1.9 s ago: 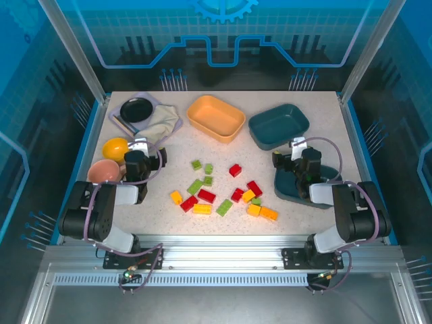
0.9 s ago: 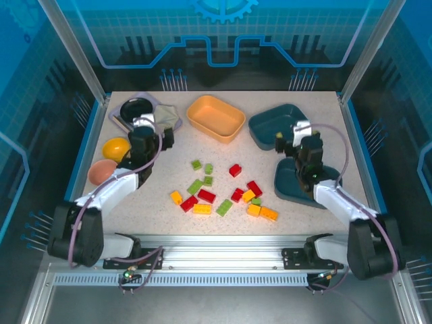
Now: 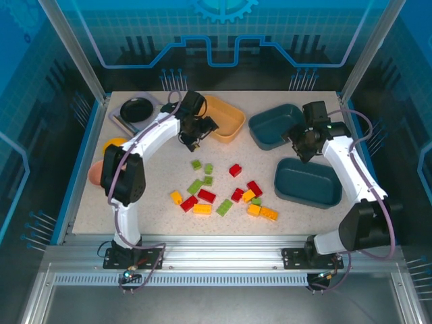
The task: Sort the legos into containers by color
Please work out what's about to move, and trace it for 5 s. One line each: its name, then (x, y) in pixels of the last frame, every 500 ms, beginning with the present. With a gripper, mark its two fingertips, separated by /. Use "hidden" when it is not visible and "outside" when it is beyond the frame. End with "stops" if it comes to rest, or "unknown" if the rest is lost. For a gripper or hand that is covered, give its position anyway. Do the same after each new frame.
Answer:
orange plastic container: (216, 119) (216, 119) (216, 121) (215, 124) (211, 127) (206, 130) (203, 132) stops
dark teal plastic container: (279, 126) (279, 126) (278, 127) (275, 127) (264, 130) (254, 132) (245, 134) stops
dark teal plastic container: (308, 183) (308, 183) (308, 183) (308, 183) (308, 183) (308, 183) (308, 183) (309, 181) (309, 180) (309, 180) (294, 166)
robot's left gripper: (198, 146)/(213, 133) (210, 143)/(220, 134) (210, 141)/(215, 137) (199, 142)/(200, 141) (186, 141)/(187, 141) (181, 143)/(185, 143) (178, 130)/(192, 130) (215, 157)/(232, 154) (213, 158)/(229, 154) (209, 162)/(228, 157) (205, 159)/(223, 152)
robot's right gripper: (286, 140)/(297, 154) (282, 137)/(291, 147) (278, 135)/(286, 143) (283, 141)/(285, 142) (276, 132)/(278, 132) (261, 138)/(265, 138) (273, 128)/(285, 132) (296, 197)/(304, 210) (297, 193)/(302, 206) (299, 189)/(303, 201) (305, 182)/(306, 183)

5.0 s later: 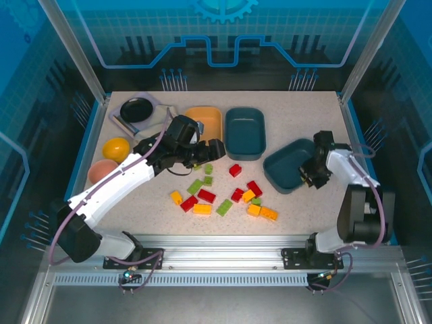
dark teal plastic container: (294, 166) (290, 153) (287, 139) (286, 136) stops
long yellow lego brick: (269, 214) (269, 214) (269, 214) (269, 214) (269, 214) (269, 214) (269, 214) (269, 214) (270, 209) (275, 196) (279, 183)
robot's left gripper: (204, 158)/(223, 152) (188, 152)/(205, 145) (185, 156)/(203, 149) (175, 160)/(193, 151) (170, 163)/(187, 153) (171, 165)/(188, 154) (185, 179)/(204, 171) (186, 186)/(204, 179) (185, 188)/(203, 181) (195, 182)/(211, 174) (202, 181)/(218, 172)
robot's right gripper: (305, 181)/(306, 183) (308, 147)/(309, 147) (296, 133)/(306, 133) (283, 131)/(292, 132) (270, 137)/(278, 138) (268, 134)/(279, 135) (267, 179)/(284, 184) (266, 223)/(281, 228) (269, 211)/(283, 216) (274, 198)/(286, 202) (277, 198)/(283, 201)

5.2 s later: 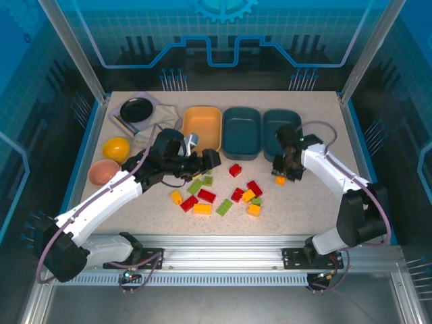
long yellow lego brick: (281, 178) (281, 163) (281, 148) stops
small green lego brick: hidden hidden (196, 165) (196, 165) (196, 165) (196, 165) hidden hidden (200, 140) stops
robot's left gripper: (206, 171)/(221, 163) (199, 159)/(216, 148) (184, 167)/(201, 157) (184, 177)/(197, 167) (188, 169)/(201, 161) (191, 169)/(200, 164) (187, 171)/(194, 168) (187, 145)/(194, 142) (195, 142)/(204, 138) (188, 133)/(206, 126) (174, 164)/(192, 154)
robot's right gripper: (278, 175)/(285, 178) (277, 145)/(284, 147) (273, 129)/(287, 133) (235, 177)/(249, 174) (233, 172)/(247, 169) (233, 171)/(248, 169) (233, 172)/(246, 170) (233, 166)/(247, 164) (241, 162)/(255, 163) (229, 166)/(244, 169) (229, 168)/(244, 173)

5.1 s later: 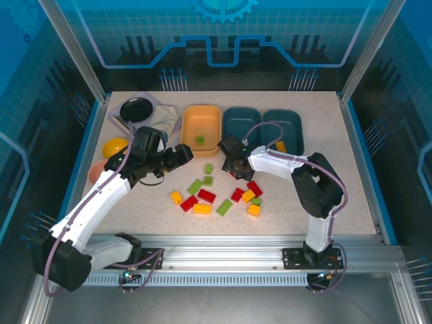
small red lego brick: (235, 170) (235, 170) (235, 170) (236, 171) hidden hidden (237, 136) stops
robot's left gripper: (173, 166)/(190, 156) (172, 166)/(190, 156) (172, 172)/(189, 162) (174, 171)/(191, 161) (175, 170)/(191, 159) (179, 153)/(195, 142) (184, 151)/(200, 140) (174, 161)/(191, 148) (172, 171)/(189, 159) (187, 185)/(204, 175) (200, 171)/(213, 168)
robot's right gripper: (230, 168)/(245, 174) (231, 169)/(241, 173) (233, 173)/(244, 176) (231, 171)/(242, 173) (232, 174)/(239, 175) (231, 140)/(239, 141) (232, 140)/(243, 140) (234, 123)/(248, 123) (239, 156)/(254, 154) (238, 178)/(253, 175) (238, 185)/(253, 182)

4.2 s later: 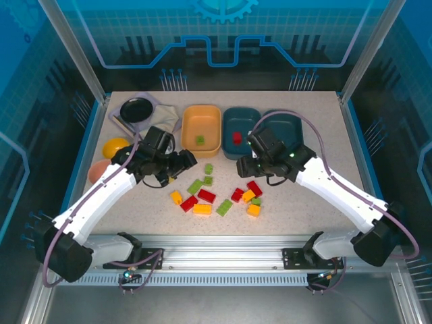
small green lego brick: (209, 169) (209, 169) (209, 169) (207, 161) (203, 138) (206, 134) (212, 138) stops
robot's left gripper: (176, 177)/(193, 165) (190, 183)/(205, 174) (202, 172)/(215, 171) (207, 168)/(213, 168) (203, 144)/(209, 144) (205, 131)/(211, 129) (202, 137)/(216, 132) (147, 156)/(164, 143) (125, 204)/(141, 186) (123, 207)/(139, 189) (163, 176)/(178, 163)
robot's right gripper: (242, 168)/(257, 165) (236, 183)/(251, 180) (240, 185)/(255, 183) (243, 185)/(259, 183) (243, 174)/(258, 173) (239, 162)/(254, 162) (235, 167)/(249, 166) (189, 195)/(202, 186) (168, 203)/(181, 194) (175, 201)/(180, 196) (233, 140)/(240, 139)

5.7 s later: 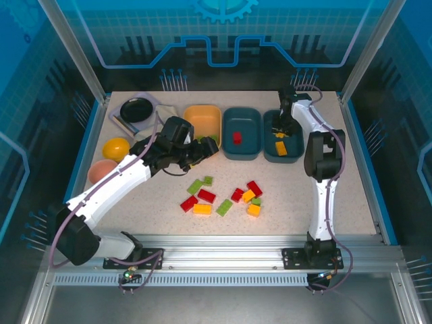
long red lego brick: (189, 203) (189, 203) (189, 203) (189, 203) (189, 203) (189, 203) (188, 204) (185, 206) (184, 207) (206, 182) (228, 157)
robot's left gripper: (200, 161)/(216, 151) (200, 161)/(217, 151) (190, 171)/(208, 162) (172, 204)/(190, 195) (174, 210)/(196, 199) (176, 210)/(195, 198) (178, 210)/(194, 200) (175, 213)/(193, 201) (177, 212)/(190, 205) (197, 166)/(210, 158) (235, 138)/(247, 132)
robot's right gripper: (276, 133)/(282, 135) (272, 134)/(284, 136) (256, 119)/(271, 119) (233, 189)/(247, 183) (228, 200)/(241, 193) (228, 200)/(241, 193) (226, 199)/(240, 193) (225, 198)/(238, 192) (225, 198)/(238, 192) (245, 156)/(260, 155) (264, 137)/(278, 142)

